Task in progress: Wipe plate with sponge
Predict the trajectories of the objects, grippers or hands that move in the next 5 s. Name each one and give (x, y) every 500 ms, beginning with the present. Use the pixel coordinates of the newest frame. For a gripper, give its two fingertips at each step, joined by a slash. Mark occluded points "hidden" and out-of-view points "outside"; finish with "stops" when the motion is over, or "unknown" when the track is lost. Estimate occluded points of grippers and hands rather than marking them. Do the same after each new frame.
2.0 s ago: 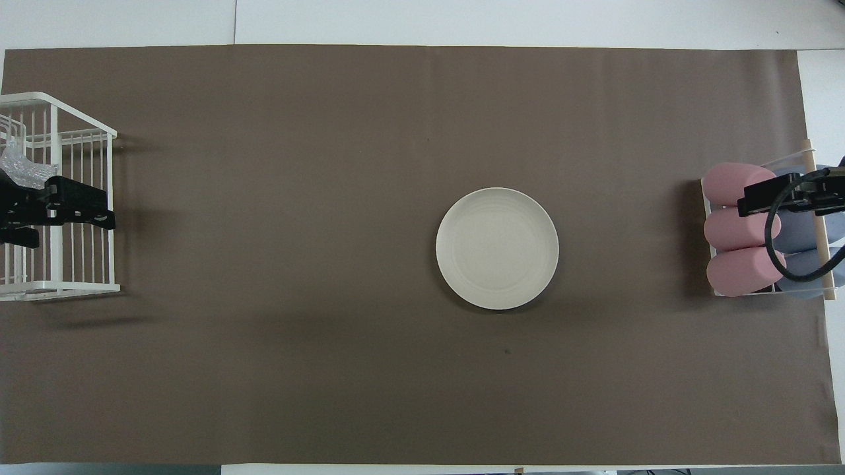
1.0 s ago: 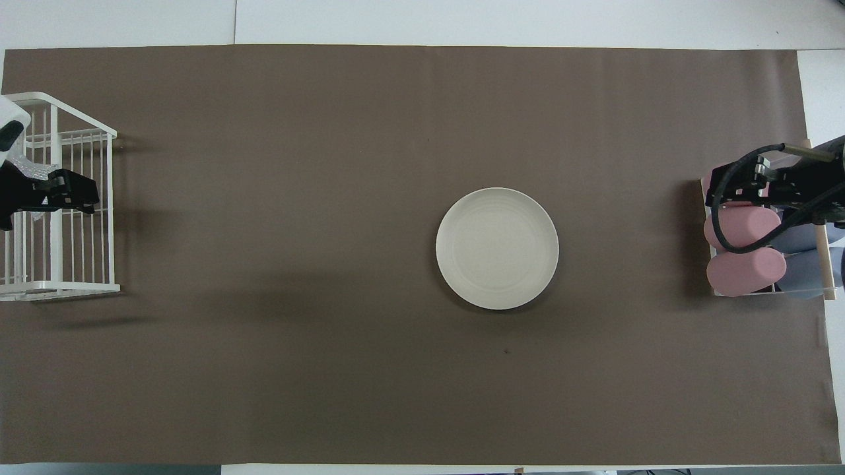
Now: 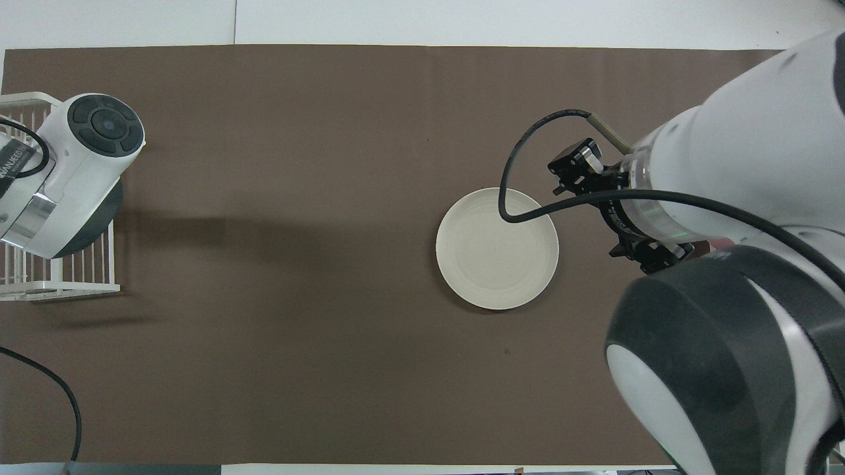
silver mesh sponge: hidden hidden hidden (56, 186) (125, 188) (203, 222) (240, 257) (252, 264) (259, 265) (265, 265) hidden
robot's left gripper: (71, 187)/(3, 178) (39, 184)/(26, 182) (21, 169)/(17, 169) (67, 179)/(64, 180) (120, 180)/(118, 181) (190, 210)/(189, 212) (230, 246)/(230, 247) (243, 251)/(243, 252) (261, 254)/(261, 255) (264, 255)/(264, 256) (268, 260)/(269, 261)
robot's right gripper: (616, 245)/(564, 190) (491, 228)/(455, 167) (428, 258)/(391, 198) (407, 265)/(382, 199) (367, 287)/(356, 224) (365, 290)/(353, 223) (352, 290)/(339, 223) (341, 285)/(327, 218) (324, 304)/(308, 240) (322, 294)/(310, 247) (315, 270)/(314, 265)

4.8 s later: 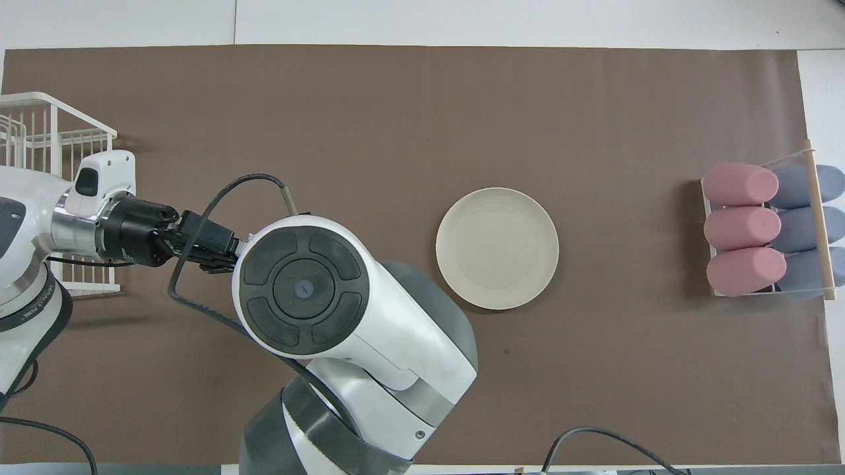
silver mesh sponge: hidden hidden hidden (436, 237) (443, 261) (455, 276) (482, 275) (519, 264) (500, 269) (472, 273) (500, 261)
robot's left gripper: (268, 258)/(268, 260) (268, 260)/(269, 262) (257, 249)/(266, 270) (249, 245)/(261, 272) (240, 245)/(239, 265) (219, 243)/(195, 255) (175, 241)/(133, 248) (167, 236)/(123, 246) stops
robot's right gripper: (317, 274)/(313, 262) (315, 269)/(315, 266) (333, 275)/(332, 272) (422, 233)/(421, 230) (469, 252)/(468, 250) (472, 267)/(471, 265) (494, 265)/(493, 263) (541, 245)/(540, 243) (514, 253)/(513, 251) (482, 266)/(481, 264) (502, 254)/(501, 252)

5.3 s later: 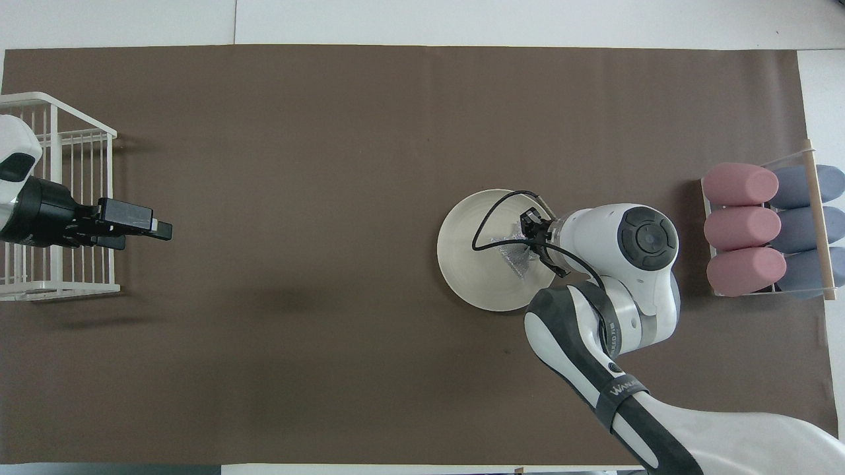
silver mesh sponge: (519, 253) (487, 266) (452, 278) (433, 259) (394, 267) (373, 279) (354, 276) (343, 277) stops
robot's left gripper: (165, 232)/(121, 242) (164, 229)/(120, 239) (164, 228)/(120, 238) (164, 228)/(120, 238) (196, 212)/(166, 234) (221, 217)/(221, 245) (269, 232)/(269, 256) (324, 238)/(314, 258) (332, 250)/(320, 264) (339, 261)/(328, 271) (340, 270)/(339, 271)
robot's right gripper: (529, 243)/(528, 241) (503, 255)/(502, 253) (472, 269)/(471, 267) (455, 251)/(454, 249) (424, 261)/(424, 258) (406, 281)/(405, 278) (383, 280)/(382, 277) (376, 278)/(375, 275) stops

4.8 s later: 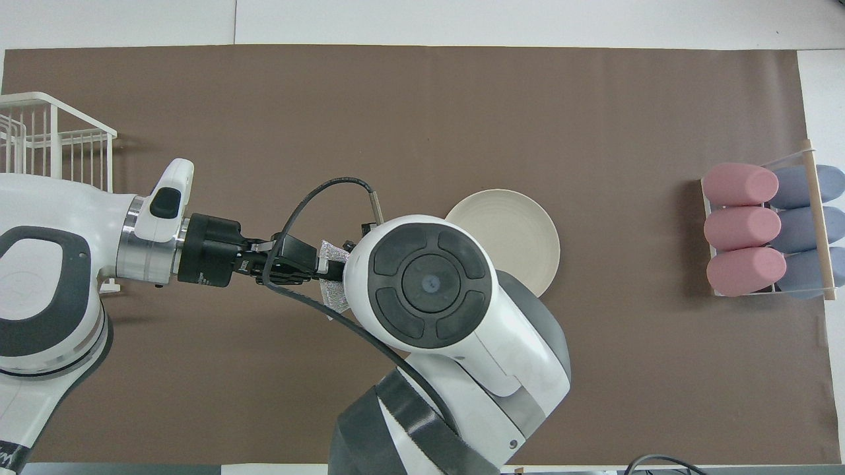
silver mesh sponge: (343, 277) (340, 277) (326, 278) (275, 290) (217, 303) (126, 297) hidden (42, 207) (40, 202) stops
robot's left gripper: (343, 270)/(340, 273) (339, 270)/(338, 271) (322, 269)/(321, 270) (268, 282)/(265, 282) (226, 290)/(223, 291) (153, 287)/(149, 287) (91, 263)/(87, 263) (44, 216)/(41, 216) (36, 187)/(33, 187) (39, 183)/(36, 183) (57, 184)/(18, 178)
robot's right gripper: (376, 278)/(375, 275) (377, 278)/(376, 269) (387, 298)/(378, 239) (481, 251)/(445, 195) (656, 231)/(595, 201) (717, 233)/(652, 229) (750, 218)/(679, 224) (764, 218)/(694, 224) (793, 210)/(721, 216) (807, 207)/(735, 213) (809, 207)/(737, 213)

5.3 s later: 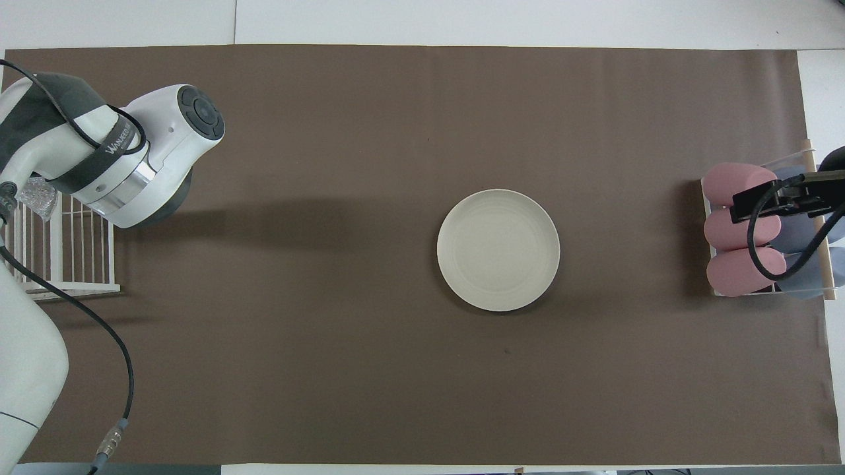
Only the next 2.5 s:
robot's left gripper: (65, 184)/(12, 176) (91, 182)/(19, 176) (98, 167)/(20, 177) (80, 179)/(5, 204) (75, 213)/outside (79, 221)/(1, 238)

